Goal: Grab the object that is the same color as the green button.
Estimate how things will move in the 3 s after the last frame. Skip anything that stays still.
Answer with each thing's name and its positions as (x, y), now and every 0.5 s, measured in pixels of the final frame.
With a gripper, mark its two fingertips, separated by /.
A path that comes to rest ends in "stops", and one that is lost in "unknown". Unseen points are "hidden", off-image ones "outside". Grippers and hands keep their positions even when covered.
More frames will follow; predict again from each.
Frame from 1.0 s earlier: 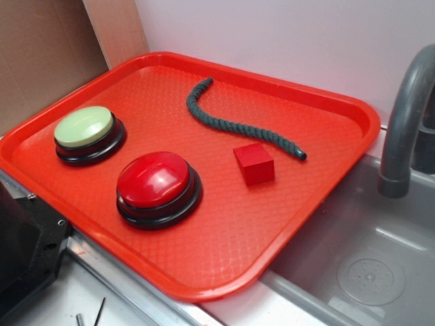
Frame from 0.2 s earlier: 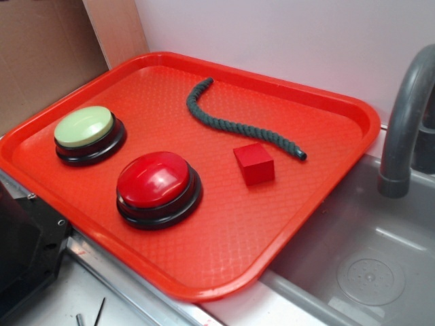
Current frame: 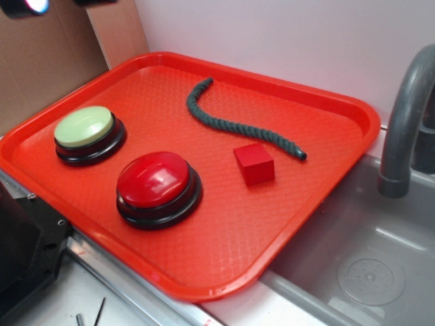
dark green rope: (235, 127) (235, 127) (235, 127) (235, 127) (239, 128) (242, 127) (218, 90)
robot's right gripper: (44, 16)/(102, 6) (122, 68)/(177, 43) (163, 108)/(209, 88) (182, 124)/(222, 107) (194, 120)/(214, 111) (194, 116)/(208, 114) (190, 48)/(205, 48)

